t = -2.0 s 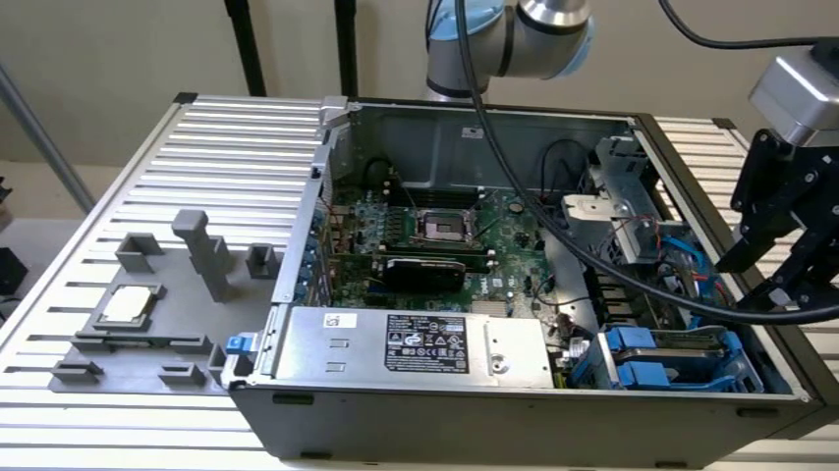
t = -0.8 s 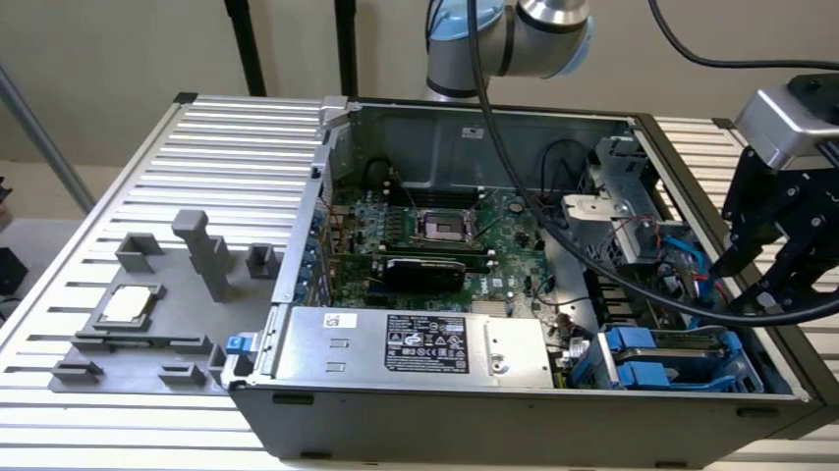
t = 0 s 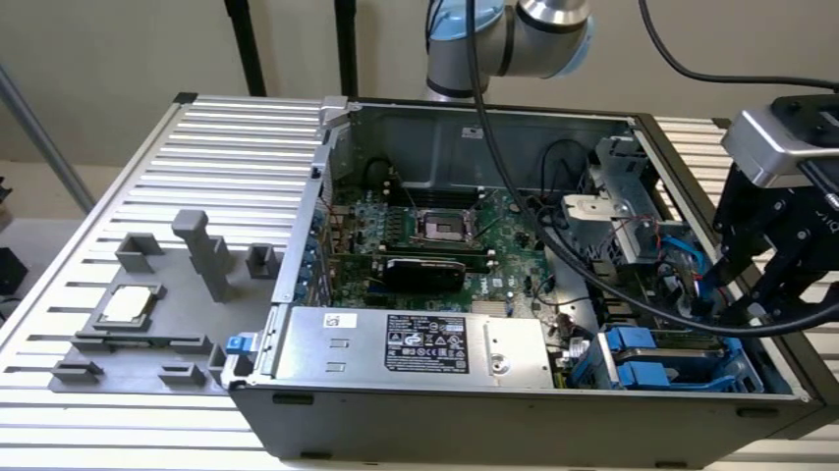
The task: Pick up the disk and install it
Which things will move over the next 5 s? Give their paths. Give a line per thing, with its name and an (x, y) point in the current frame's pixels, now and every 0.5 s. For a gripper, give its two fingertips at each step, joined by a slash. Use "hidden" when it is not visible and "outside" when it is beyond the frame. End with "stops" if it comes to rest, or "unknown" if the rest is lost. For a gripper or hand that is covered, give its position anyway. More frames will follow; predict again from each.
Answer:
gripper: (715, 281)/(735, 314) (708, 287)/(727, 319) (692, 288)/(713, 324) (678, 278)/(710, 334) (681, 282)/(717, 347) (689, 294)/(726, 363) (700, 295)/(738, 365) (710, 294)/(748, 365) (718, 295)/(757, 366) (722, 301)/(756, 362) (722, 305)/(752, 357)

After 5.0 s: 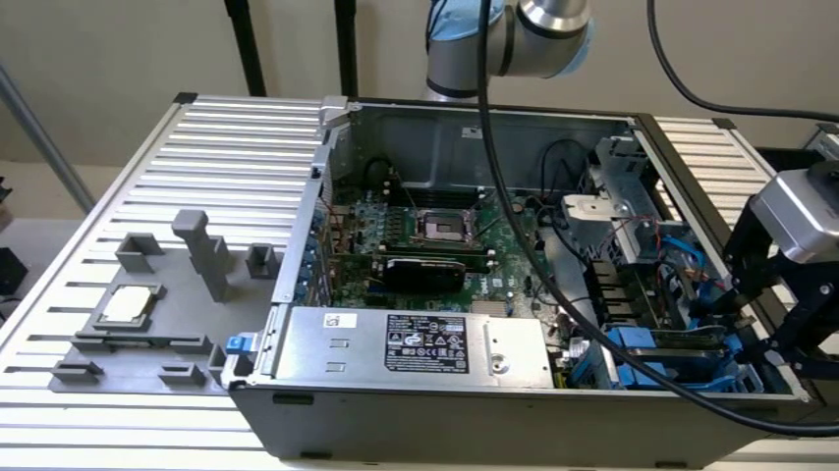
gripper: (722, 305)/(752, 357) (722, 310)/(747, 351) (721, 313)/(742, 345) (718, 313)/(739, 345) (717, 311)/(737, 341) (719, 314)/(733, 335) (720, 313)/(734, 334) (722, 315)/(732, 330) (725, 318)/(729, 326) (720, 317)/(724, 324) (699, 315)/(704, 322)

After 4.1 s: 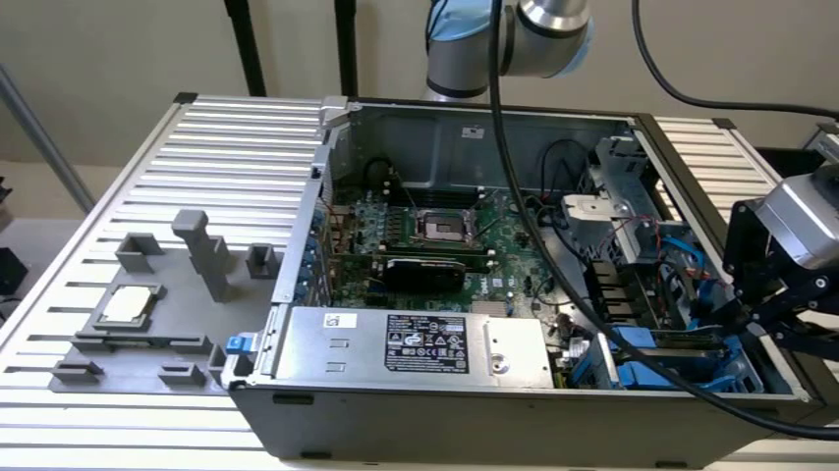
small dark disk drive: (674, 298) (669, 298) (664, 298) (660, 297) (655, 297) stops
gripper: (725, 318)/(730, 325) (716, 317)/(721, 324) (696, 314)/(700, 321) (688, 313)/(693, 320) (689, 316)/(693, 323) stops

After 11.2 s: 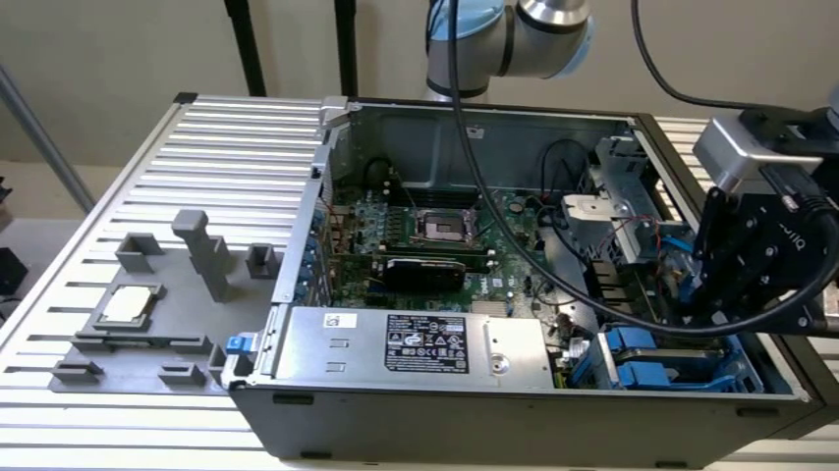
gripper: (693, 311)/(701, 326) (689, 304)/(697, 319) (694, 290)/(702, 305) (678, 283)/(686, 299) (643, 283)/(650, 299) (637, 287)/(644, 303) (637, 287)/(643, 303) (640, 287)/(646, 303) (666, 287)/(673, 303) (687, 287)/(695, 304) (692, 284)/(704, 309)

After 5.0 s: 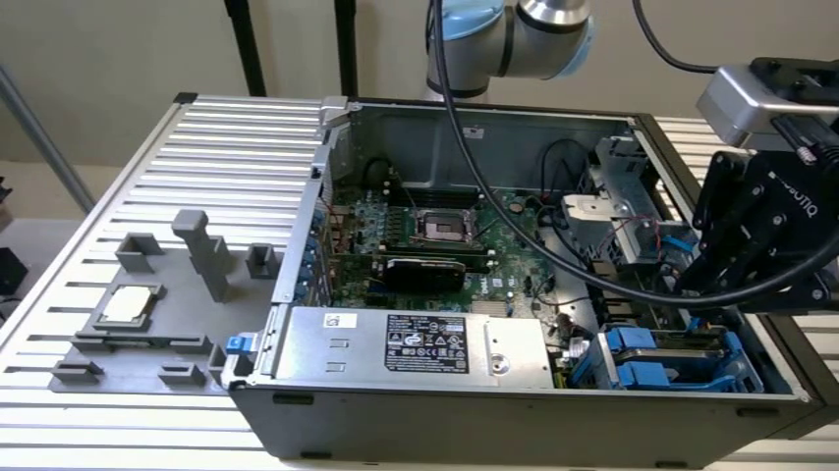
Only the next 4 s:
gripper: (692, 284)/(704, 309) (691, 288)/(703, 312) (688, 283)/(700, 306) (689, 282)/(701, 304) (690, 287)/(702, 309) (692, 294)/(700, 307) (693, 298)/(697, 305) (678, 298)/(681, 304) (670, 302)/(674, 309)

